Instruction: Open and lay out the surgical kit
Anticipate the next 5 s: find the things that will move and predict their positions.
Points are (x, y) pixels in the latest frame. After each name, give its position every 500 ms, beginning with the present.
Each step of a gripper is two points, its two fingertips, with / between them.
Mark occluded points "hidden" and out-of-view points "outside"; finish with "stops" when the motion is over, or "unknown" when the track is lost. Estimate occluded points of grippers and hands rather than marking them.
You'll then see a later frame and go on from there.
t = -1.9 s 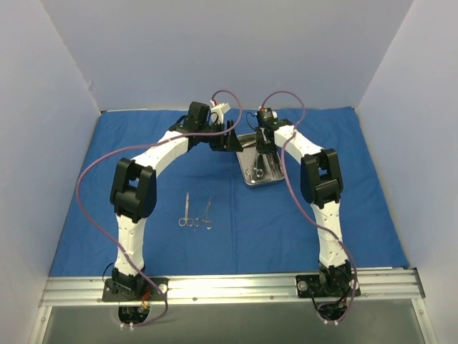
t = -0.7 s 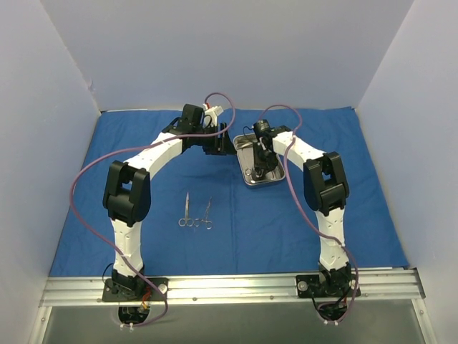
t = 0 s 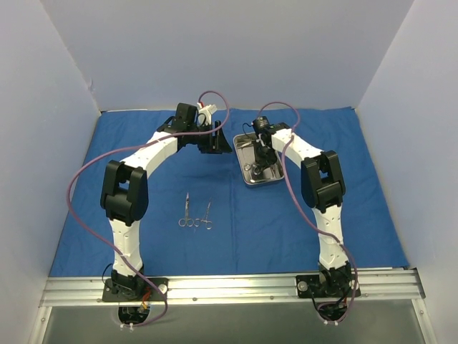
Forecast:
right gripper: (256, 171)/(260, 171) (264, 168)/(268, 169) (261, 170)/(265, 171) (261, 162)/(268, 163) (252, 148)/(262, 154) (248, 143)/(260, 149) (252, 146)/(262, 149) (255, 148)/(262, 150) (260, 148)/(264, 149) (260, 148)/(263, 148) (260, 142)/(263, 143)

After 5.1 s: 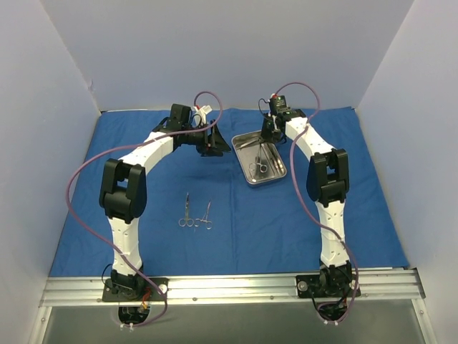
long ring-handled forceps: (259, 156) (253, 148) (250, 150) (240, 168) (228, 191) (224, 200) (222, 207) stops
left gripper: (231, 150)/(223, 156) (244, 153)/(237, 157) (248, 158)/(244, 162) (238, 178)/(236, 180) (226, 201)/(223, 202) (222, 210)/(219, 211) (220, 217)/(217, 219) (222, 219)/(217, 223) (222, 217)/(213, 224) (219, 205)/(208, 210) (216, 191)/(203, 192)
right gripper: (260, 141)/(263, 142) (253, 132)/(255, 133) (249, 132)/(252, 134) (256, 133)/(264, 136) (264, 134)/(278, 140) (264, 140)/(278, 146) (263, 143)/(278, 150) (263, 143)/(278, 149) (263, 143)/(278, 149) (261, 143)/(275, 148) (260, 143)/(271, 146)

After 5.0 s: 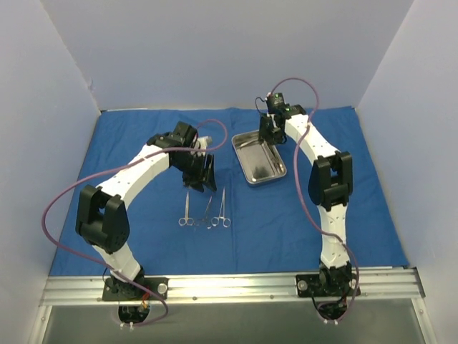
short steel tweezers: (276, 161) (276, 161) (277, 161) (278, 162) (279, 162) (278, 165) (277, 166) (275, 165) (268, 162) (257, 158) (242, 152)
left gripper: (215, 190)/(203, 191) (213, 198)/(206, 199) (211, 211)/(208, 212) (211, 204)/(209, 204) (212, 198)/(210, 198) (212, 197)/(210, 197) (212, 197)/(209, 197) (212, 196)/(209, 196) (219, 185)/(215, 187) (231, 165)/(226, 169) (237, 155)/(232, 160)
right gripper: (260, 143)/(270, 145) (263, 152)/(270, 153) (265, 155)/(272, 155) (264, 157)/(270, 158) (263, 159)/(269, 161) (265, 161)/(271, 163) (267, 163)/(273, 164) (269, 164)/(274, 164) (264, 160)/(267, 160) (253, 155)/(256, 156) (240, 147)/(241, 150)

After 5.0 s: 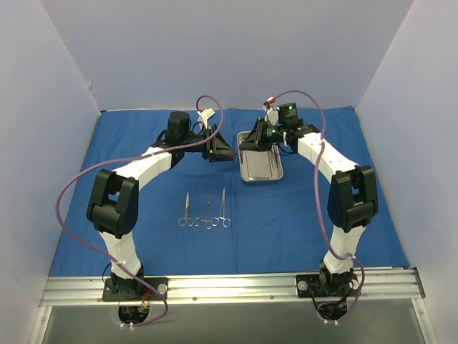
short steel tweezers: (241, 152) (237, 147) (233, 145) hidden hidden hidden (170, 212) stops
left gripper: (237, 155)/(233, 160) (239, 154)/(236, 159) (237, 153)/(235, 156) (201, 181)/(198, 182) (175, 213)/(173, 213) (175, 210)/(167, 210) (181, 197)/(166, 198) (184, 191)/(167, 193) (184, 191)/(167, 192) (182, 190)/(165, 191) (181, 189)/(164, 190)
right gripper: (239, 147)/(240, 149) (235, 142)/(237, 144) (232, 139)/(237, 145) (243, 141)/(260, 148) (249, 155)/(270, 160) (249, 149)/(265, 154) (248, 138)/(258, 143) (247, 132)/(254, 138) (247, 133)/(255, 140) stops

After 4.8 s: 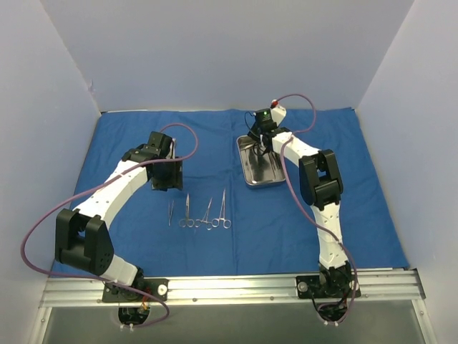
steel instrument tray: (262, 160) (262, 160) (262, 160) (258, 155) (267, 150) (275, 153) stops
long steel tweezers: (255, 145) (255, 145) (255, 145) (254, 140) (259, 137) (263, 141) (264, 143) (255, 144) (230, 137) (225, 139) (205, 148)
left gripper: (181, 189)/(164, 191) (181, 189)/(164, 190) (182, 188)/(165, 190) (179, 191)/(162, 192) (178, 191)/(162, 193) (178, 188)/(162, 191) (178, 184)/(164, 187) (207, 168)/(197, 173) (226, 160)/(220, 168) (231, 157)/(228, 164) (216, 165)/(213, 167)
right gripper: (248, 135)/(255, 141) (249, 139)/(256, 144) (249, 138)/(256, 144) (248, 136)/(254, 140) (255, 135)/(259, 139) (260, 139)/(263, 142) (262, 140)/(264, 142) (252, 140)/(255, 142) (229, 133)/(230, 136) (225, 136)/(226, 138) (219, 137)/(230, 145)

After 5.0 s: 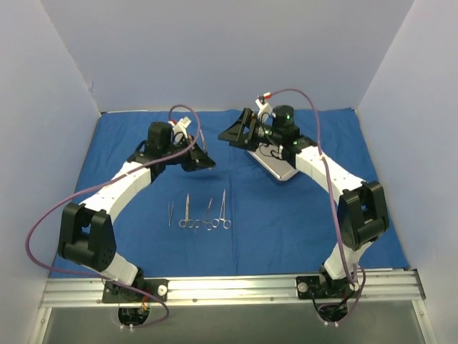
long steel tweezers: (205, 148) hidden hidden hidden hidden (165, 209) stops
left gripper: (216, 164)/(213, 166) (166, 207)/(163, 207) (160, 216)/(158, 216) (167, 205)/(162, 205) (175, 193)/(166, 194) (182, 182)/(170, 182) (186, 183)/(174, 184) (189, 185)/(178, 186) (192, 187)/(182, 188) (194, 185)/(184, 185) (194, 183)/(184, 184)
right gripper: (218, 137)/(230, 145) (240, 147)/(256, 155) (245, 154)/(262, 161) (254, 150)/(268, 156) (262, 147)/(274, 150) (271, 143)/(280, 145) (270, 145)/(277, 147) (268, 147)/(275, 149) (266, 148)/(273, 151) stops

